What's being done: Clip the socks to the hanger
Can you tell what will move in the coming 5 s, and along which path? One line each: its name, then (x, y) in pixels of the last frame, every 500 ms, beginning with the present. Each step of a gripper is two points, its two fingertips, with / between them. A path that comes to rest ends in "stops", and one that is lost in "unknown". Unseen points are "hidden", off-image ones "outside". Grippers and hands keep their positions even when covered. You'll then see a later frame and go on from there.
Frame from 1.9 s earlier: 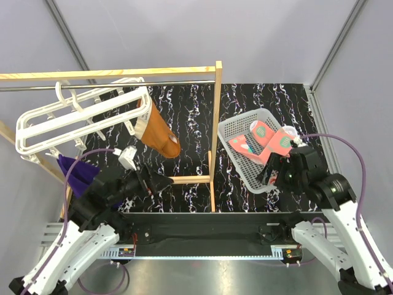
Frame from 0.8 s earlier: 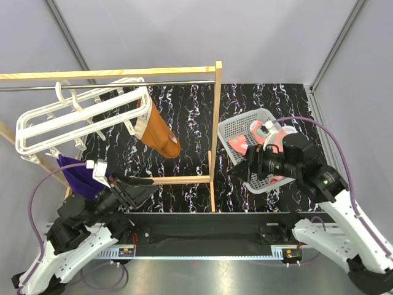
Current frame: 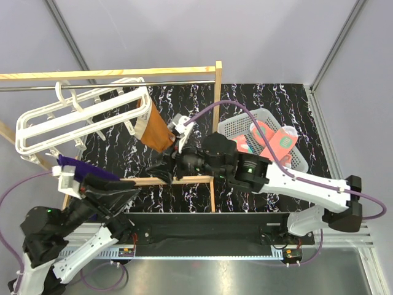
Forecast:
white clip hanger: (83, 117) (83, 117) (83, 117) (80, 116) (84, 115) (99, 114) (99, 115) (96, 115) (91, 114) (85, 114) (89, 111)
purple socks: (91, 183) (93, 184) (94, 184) (94, 185) (94, 185) (98, 183) (99, 183) (98, 182) (92, 177) (87, 174) (88, 168)
orange-brown socks: (157, 131) (157, 131) (157, 131) (157, 132) (158, 134) (177, 144) (170, 146) (168, 143) (167, 141) (167, 140) (170, 152)
robot's left gripper: (135, 181)/(137, 188) (79, 172)/(81, 179) (91, 162)/(94, 165) (101, 151)/(105, 153) (114, 144)/(121, 149) (129, 141)/(133, 146) (134, 136)/(136, 139) (138, 134)/(139, 134) (138, 132)/(138, 132) (137, 137)/(137, 137) (135, 139)/(136, 139)
robot's right gripper: (146, 170)/(155, 158) (121, 143)/(134, 131) (122, 137)/(134, 126) (125, 130)/(130, 126) (131, 136)/(134, 133) (137, 147)/(139, 145) (137, 151)/(139, 149) (136, 151)/(138, 149) (158, 165)/(171, 157) (243, 161)/(261, 163) (245, 139)/(263, 140)

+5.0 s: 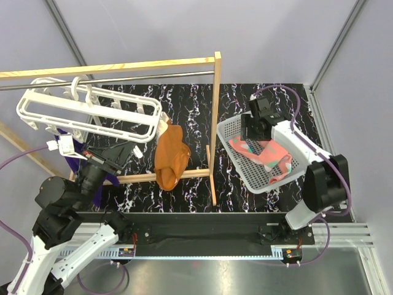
white clip hanger: (90, 111) (89, 111) (90, 110) (90, 109) (91, 109) (93, 110) (97, 110) (103, 111) (110, 112) (114, 113) (116, 114)
pink sock with green dots: (262, 152) (262, 153) (262, 149) (259, 157) (252, 147) (245, 163) (235, 195) (215, 228) (182, 209) (175, 202) (174, 198)
purple socks: (88, 168) (88, 168) (92, 168) (92, 168) (92, 168) (92, 167) (94, 167) (99, 168) (102, 166) (104, 164) (105, 163)
orange-brown socks: (171, 152) (169, 145) (172, 146) (170, 146) (170, 150) (171, 148) (174, 152) (180, 149) (181, 157) (184, 157) (186, 157)
robot's left gripper: (135, 139)/(136, 139) (136, 139)/(137, 139) (140, 137)/(141, 137) (141, 137)/(142, 137) (141, 138)/(142, 138) (141, 138)/(142, 138) (143, 140)/(144, 140) (147, 141)/(148, 141) (146, 145)/(146, 145) stops
robot's right gripper: (243, 139)/(258, 139) (236, 157)/(250, 156) (248, 145)/(248, 145) (251, 150)/(251, 150) (247, 135)/(247, 135) (250, 154)/(250, 154) (242, 191)/(242, 191) (213, 218)/(213, 218) (183, 201)/(183, 201) (176, 194)/(176, 194) (173, 189)/(173, 189)

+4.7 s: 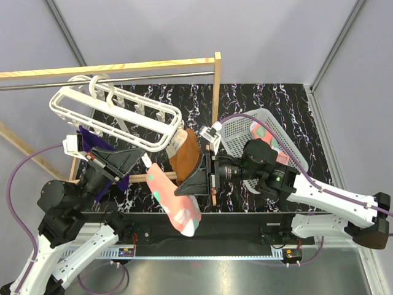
pink sock with green dots: (174, 200) (173, 197) (173, 195) (177, 198) (178, 201) (172, 199) (173, 198) (164, 194) (161, 190) (164, 186) (165, 163)
orange-brown socks: (185, 157) (187, 157) (186, 157) (185, 157) (186, 158) (185, 157) (185, 157) (184, 159) (184, 160) (185, 155) (182, 138)
robot's left gripper: (146, 147)/(146, 147) (146, 148)/(145, 148) (145, 148)/(145, 148) (142, 149)/(141, 149) (141, 148)/(140, 148) (141, 147)/(141, 148) (141, 148)/(141, 148) (141, 148)/(140, 148) (143, 148)/(141, 150) (135, 157)/(135, 164) (101, 177)/(107, 178)
robot's right gripper: (175, 192)/(175, 192) (173, 188)/(173, 188) (180, 186)/(180, 186) (178, 188)/(178, 188) (177, 191)/(177, 191) (174, 189)/(174, 189) (170, 186)/(170, 186) (165, 184)/(165, 184) (162, 180)/(162, 180) (165, 174)/(165, 174) (175, 156)/(181, 152)

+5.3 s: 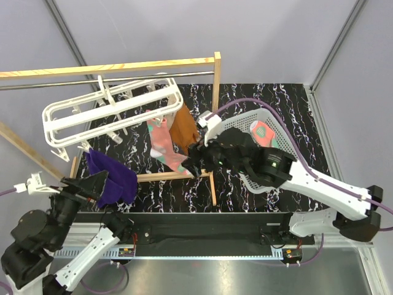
white clip hanger: (112, 112) (109, 114) (112, 112) (109, 120) (113, 123) (121, 118) (111, 122) (111, 120) (111, 119) (113, 116) (114, 116)
pink sock with green dots: (165, 145) (165, 141) (160, 128) (153, 120) (149, 121) (143, 115) (144, 117) (155, 124) (155, 119) (152, 115) (152, 114)
purple socks: (111, 177) (128, 183) (153, 172) (152, 162) (164, 164) (165, 175) (154, 182) (146, 187) (147, 185) (151, 182) (150, 182)
orange-brown socks: (182, 127) (155, 111) (163, 115) (133, 112) (120, 122) (121, 118) (118, 110) (141, 111) (140, 107) (138, 112) (139, 111)
robot's left gripper: (94, 176)/(106, 169) (110, 170)/(119, 165) (150, 157)/(152, 157) (149, 163)/(158, 162) (141, 181)/(147, 183) (116, 183)/(119, 182) (105, 172)/(107, 176) (116, 164)/(116, 168) (122, 163)/(122, 165) (130, 160)/(130, 161) (131, 160)/(130, 161)
robot's right gripper: (182, 163)/(197, 151) (172, 198)/(181, 185) (155, 191)/(167, 176) (172, 159)/(172, 159) (189, 139)/(191, 138) (182, 151)/(197, 141) (180, 182)/(186, 164) (150, 180)/(152, 168) (144, 178)/(144, 166) (139, 180)/(139, 167) (136, 177)/(135, 168)

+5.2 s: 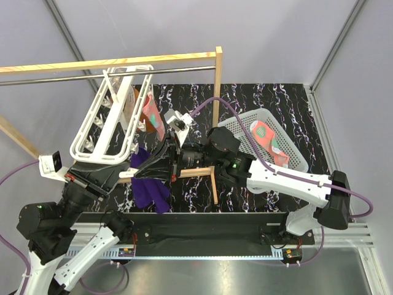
white clip hanger: (114, 116) (111, 120) (112, 120) (111, 120) (111, 120) (113, 118) (115, 115) (118, 113) (117, 114) (117, 113) (120, 111)
robot's left gripper: (130, 160)/(130, 160) (122, 169)/(122, 175) (122, 167)/(122, 178) (117, 158)/(115, 173) (124, 157)/(123, 165) (125, 159)/(124, 163) (129, 157)/(129, 160) (129, 158)/(129, 160) (126, 160)/(126, 166) (127, 160)/(127, 162) (129, 160)/(129, 160)
robot's right gripper: (135, 173)/(135, 173) (134, 172)/(134, 172) (133, 170)/(133, 170) (133, 170)/(133, 170) (133, 172)/(133, 172) (133, 171)/(133, 171) (134, 173)/(135, 169) (135, 172)/(135, 172) (134, 171)/(134, 171) (133, 170)/(133, 170) (142, 174)/(149, 164)

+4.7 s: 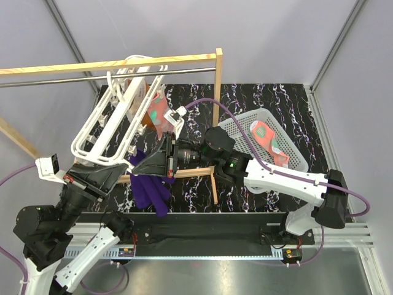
white clip hanger: (120, 112) (120, 110) (121, 108) (122, 106) (122, 105) (123, 105) (123, 104) (125, 102) (125, 102) (124, 103) (123, 104)
pink sock with green dots: (271, 148) (271, 148) (271, 148) (271, 148) (271, 147) (266, 141) (262, 138) (261, 145) stops
orange-brown socks: (141, 106) (138, 103) (136, 100) (137, 97) (137, 96) (139, 97) (141, 97) (140, 92) stops
robot's left gripper: (127, 161)/(127, 161) (129, 159)/(129, 160) (130, 159)/(130, 159) (132, 160)/(133, 161) (133, 161)/(134, 162) (133, 162)/(133, 162) (134, 162)/(134, 162) stops
robot's right gripper: (133, 170)/(133, 170) (153, 176)/(162, 164) (255, 163)/(273, 167) (271, 148)/(289, 156) (277, 157)/(291, 166) (269, 159)/(269, 159) (277, 138)/(277, 138) (270, 145)/(272, 154) (260, 155)/(271, 167) (253, 144)/(270, 144) (255, 160)/(262, 148)

